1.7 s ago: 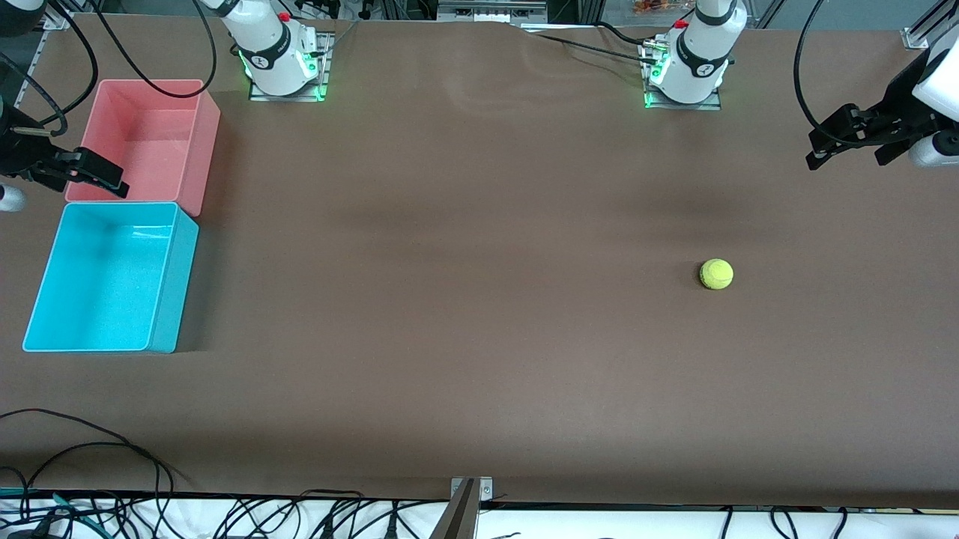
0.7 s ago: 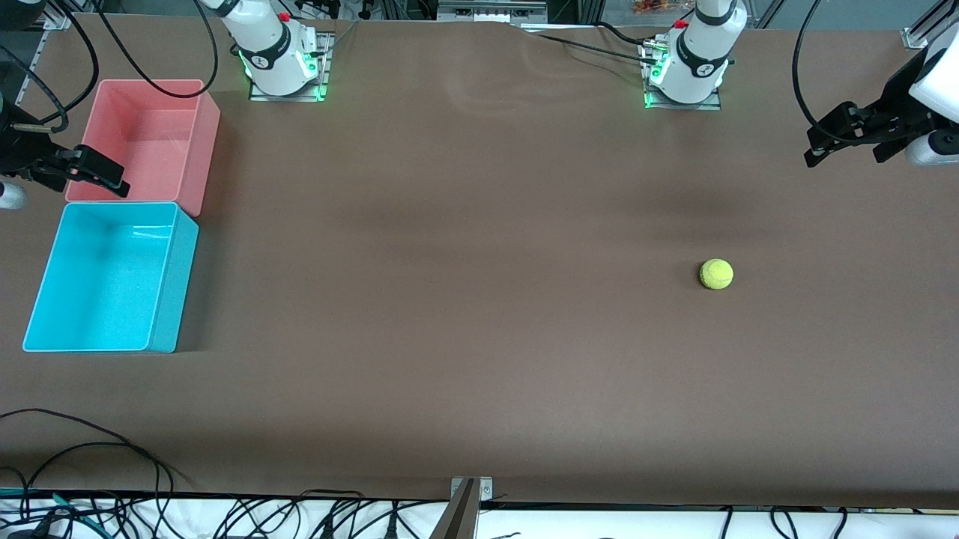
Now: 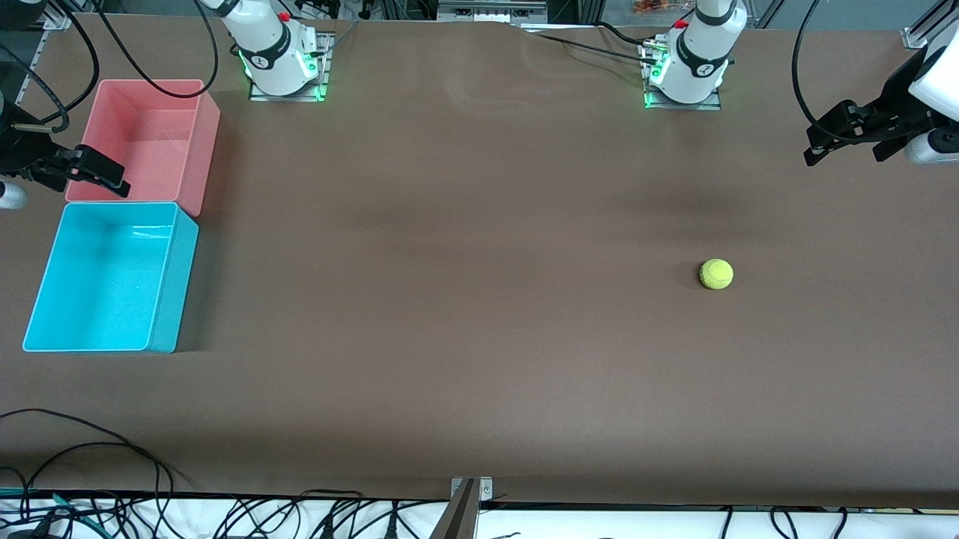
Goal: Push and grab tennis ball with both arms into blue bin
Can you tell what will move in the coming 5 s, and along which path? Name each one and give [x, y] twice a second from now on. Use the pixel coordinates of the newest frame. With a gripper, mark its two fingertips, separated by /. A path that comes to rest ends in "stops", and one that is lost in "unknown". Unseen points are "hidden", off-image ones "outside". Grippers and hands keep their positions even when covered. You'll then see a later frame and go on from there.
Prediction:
robot's left gripper: [810, 158]/[872, 155] [809, 158]/[872, 154] [802, 156]/[865, 153] [806, 157]/[868, 153] [807, 152]/[870, 149] [805, 148]/[864, 142] [788, 173]/[842, 167] [787, 179]/[839, 173] [769, 200]/[819, 196] [753, 210]/[798, 207] [747, 204]/[769, 210]

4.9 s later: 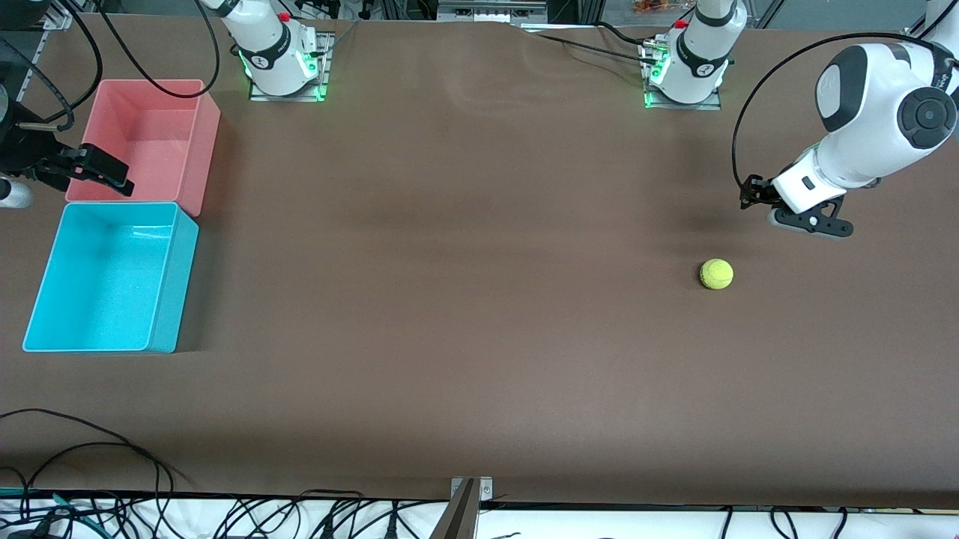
yellow-green tennis ball: [716, 274] [716, 274] [716, 274] [716, 274] [716, 274] [716, 274] [716, 274] [716, 274] [716, 274] [678, 278] [607, 286]
robot's left gripper: [743, 204]/[774, 210] [758, 203]/[758, 204] [756, 212]/[756, 213] [750, 231]/[750, 232] [753, 245]/[754, 245] [748, 255]/[749, 256] [751, 269]/[751, 270] [749, 274]/[749, 274] [745, 273]/[745, 274] [727, 274]/[727, 274] [673, 277]/[673, 277]

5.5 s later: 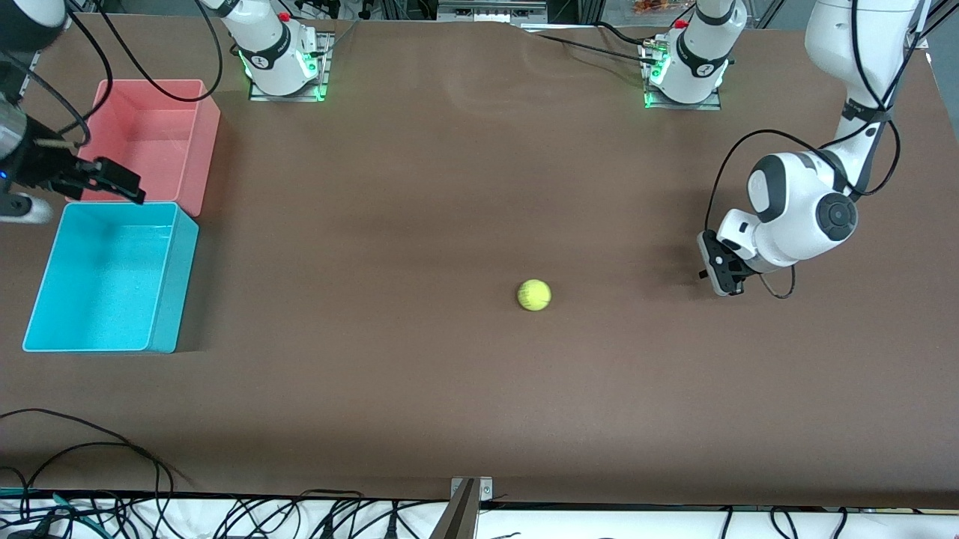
yellow-green tennis ball: [533, 295] [469, 294] [405, 293] [343, 292] [309, 284] [285, 278] [276, 273] [271, 271] [269, 270] [267, 269] [251, 268]
robot's left gripper: [703, 275]/[703, 276] [722, 256]/[729, 276] [750, 240]/[771, 279] [774, 233]/[802, 273] [787, 230]/[819, 269] [795, 219]/[833, 257] [801, 199]/[842, 236] [810, 161]/[862, 193] [812, 134]/[874, 156] [821, 129]/[887, 140] [807, 133]/[871, 135]
robot's right gripper: [82, 194]/[139, 198] [139, 272]/[190, 274] [220, 316]/[266, 313] [265, 312]/[305, 307] [273, 306]/[313, 300] [270, 293]/[308, 286] [259, 285]/[297, 276] [247, 281]/[286, 270] [244, 272]/[282, 261] [245, 272]/[276, 264] [246, 276]/[273, 269]

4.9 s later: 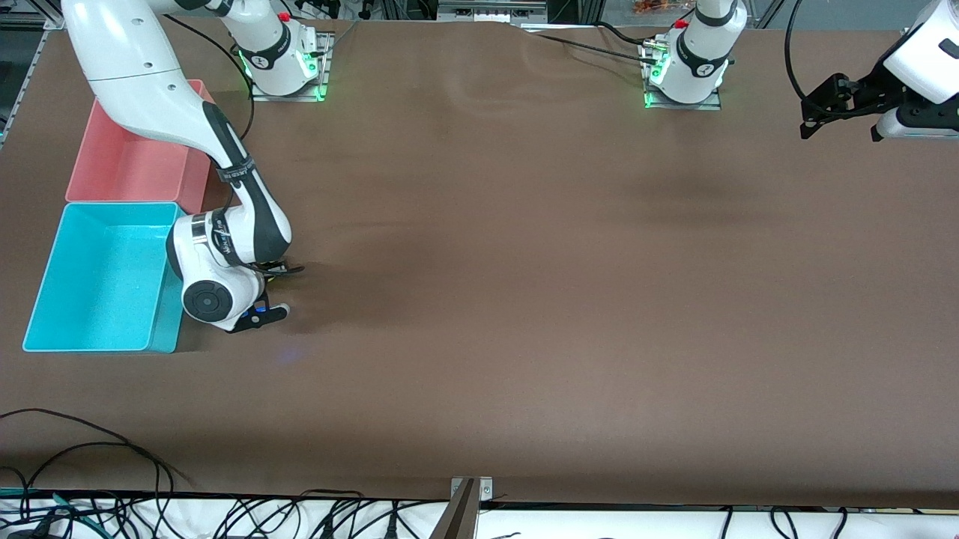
yellow-green tennis ball: [267, 269] [205, 262] [165, 252] [145, 238] [149, 237] [154, 240] [153, 239] stops
robot's right gripper: [248, 273]/[274, 266] [212, 270]/[242, 263] [112, 255]/[141, 245] [131, 240]/[152, 231] [144, 240]/[168, 229] [138, 239]/[166, 227] [93, 242]/[127, 227] [35, 240]/[85, 227] [18, 239]/[76, 237] [30, 221]/[92, 219] [71, 203]/[129, 206]

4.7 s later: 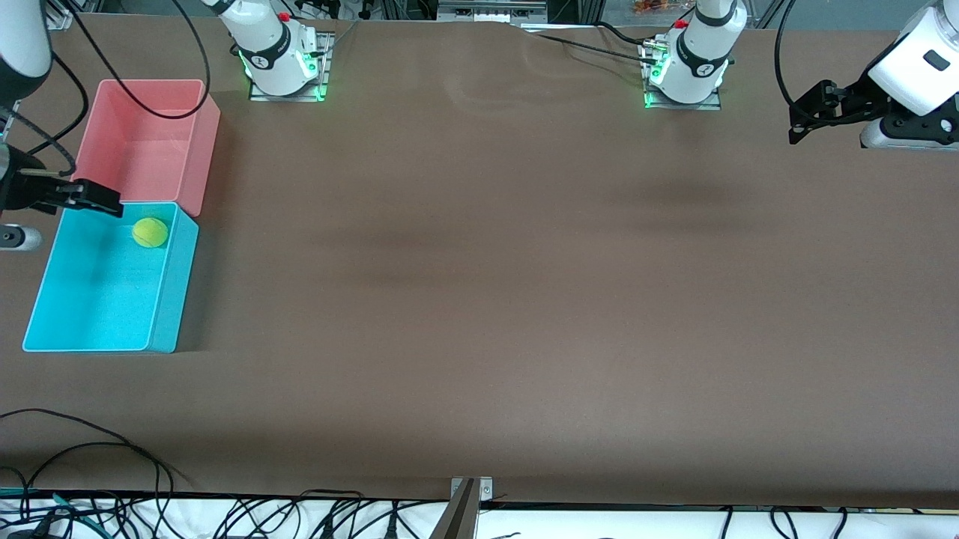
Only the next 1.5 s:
robot's right gripper: [56, 210]/[116, 212] [83, 200]/[140, 202] [79, 195]/[136, 197] [80, 189]/[136, 192]

